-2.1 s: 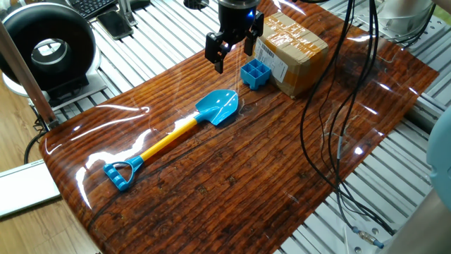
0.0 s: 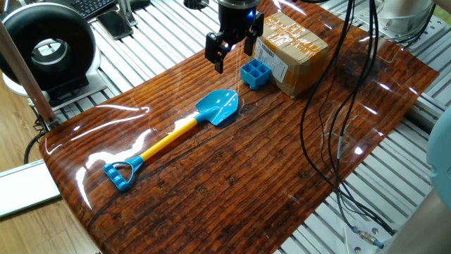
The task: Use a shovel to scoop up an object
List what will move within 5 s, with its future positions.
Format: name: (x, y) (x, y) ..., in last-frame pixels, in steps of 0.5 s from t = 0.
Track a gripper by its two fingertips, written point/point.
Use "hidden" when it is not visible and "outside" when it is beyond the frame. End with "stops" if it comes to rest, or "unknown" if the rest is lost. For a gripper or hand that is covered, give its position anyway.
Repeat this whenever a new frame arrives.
gripper: (218, 71)/(244, 55) (218, 71)/(244, 55) (218, 71)/(244, 55) (227, 69)/(234, 65) (225, 72)/(231, 66) (225, 72)/(233, 64) (223, 71)/(231, 61) (237, 58)/(243, 47) (249, 45)/(254, 34) (251, 43)/(256, 33) (246, 45)/(251, 34)

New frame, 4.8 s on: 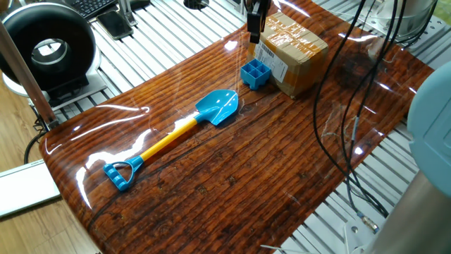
gripper: (251, 43)/(256, 32) (237, 52)/(242, 40) (224, 65)/(229, 53) (221, 73)/(225, 59) (207, 82)/(211, 66) (202, 86)/(205, 68) (201, 89)/(199, 70) (187, 98)/(185, 78) (189, 98)/(184, 78) (189, 102)/(182, 80) (185, 110)/(179, 88)

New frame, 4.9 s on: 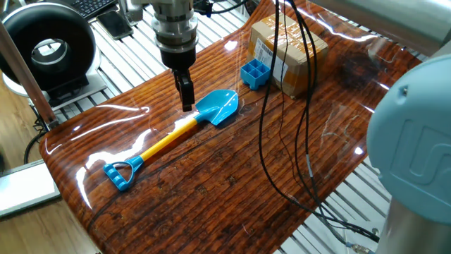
gripper: (186, 108)/(180, 87) (185, 112)/(177, 90) (183, 116)/(174, 94) (175, 127)/(167, 104) (178, 128)/(169, 106) (179, 127)/(170, 105) (177, 129)/(166, 108) (173, 132)/(160, 111) (173, 132)/(160, 110) (169, 139)/(155, 118) (170, 142)/(155, 121)

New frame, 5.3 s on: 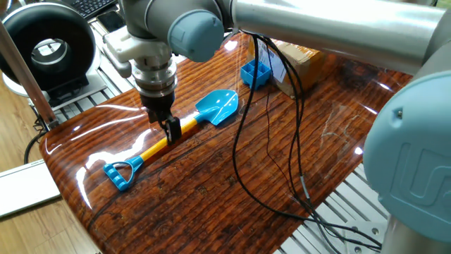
gripper: (172, 143)/(156, 123) (181, 140)/(164, 120) (182, 139)/(165, 118) (183, 138)/(167, 117) (181, 140)/(165, 119) (180, 144)/(165, 123) (182, 146)/(166, 124) (180, 149)/(164, 127) (177, 152)/(162, 130) (176, 155)/(163, 135) (170, 148)/(169, 148)

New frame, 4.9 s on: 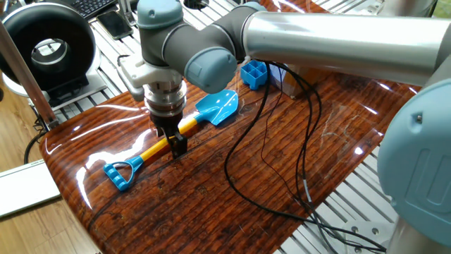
blue and yellow toy shovel: (173, 137) (173, 137) (173, 137) (185, 129) (177, 128) (172, 127) (171, 127) (171, 127) (171, 127) (171, 127) (156, 128)
gripper: (176, 155)/(163, 135) (170, 148)/(169, 148) (172, 145)/(171, 144) (172, 138)/(171, 137) (167, 135)/(166, 135) (164, 135)/(163, 134) (160, 135)/(160, 134) (159, 134)/(159, 134) (159, 132)/(159, 132) (158, 133)/(157, 132) (150, 133)/(150, 133)

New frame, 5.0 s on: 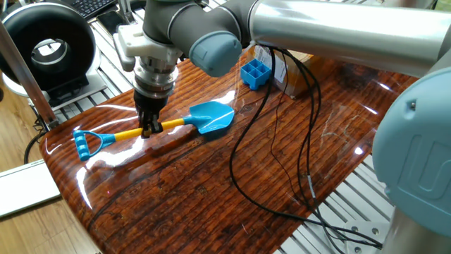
blue and yellow toy shovel: (156, 128) (155, 128) (158, 125) (159, 124) (168, 122) (168, 122) (168, 122) (168, 122) (168, 122) (168, 122) (190, 115)
gripper: (145, 134)/(145, 134) (144, 134)/(144, 134) (150, 131)/(150, 131) (156, 130)/(156, 130) (159, 128)/(159, 128) (162, 128)/(162, 128) (165, 128)/(165, 128) (171, 127)/(170, 126) (176, 125)/(176, 125) (181, 123)/(181, 122) (182, 121)/(182, 121)

